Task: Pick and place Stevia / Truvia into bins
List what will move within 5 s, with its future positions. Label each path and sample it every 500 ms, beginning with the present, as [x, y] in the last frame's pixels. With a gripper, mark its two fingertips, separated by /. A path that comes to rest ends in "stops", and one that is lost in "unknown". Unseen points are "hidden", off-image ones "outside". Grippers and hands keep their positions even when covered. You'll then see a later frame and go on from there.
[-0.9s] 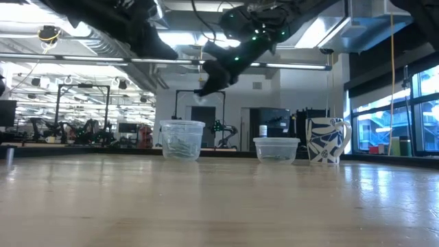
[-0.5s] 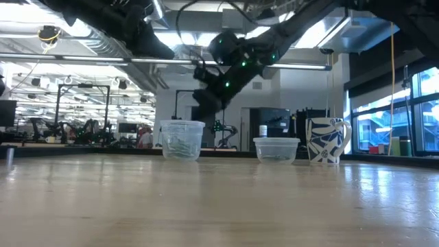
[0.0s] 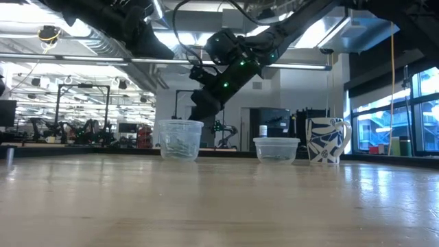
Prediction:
small sweetener packet: [187, 132] [184, 142] stops
robot's left gripper: [171, 58]/[172, 56] [171, 58]/[172, 56] [168, 47]/[168, 46] [141, 39]/[141, 36] [126, 46]/[126, 43] [120, 60]/[120, 57] [122, 72]/[123, 70] stops
robot's right gripper: [189, 121]/[189, 121] [187, 122]/[187, 122] [196, 99]/[198, 98] [247, 64]/[248, 67] [292, 50]/[293, 55] [307, 62]/[308, 66] [319, 73]/[320, 77] [328, 85]/[331, 88] [331, 88]/[333, 91] stops

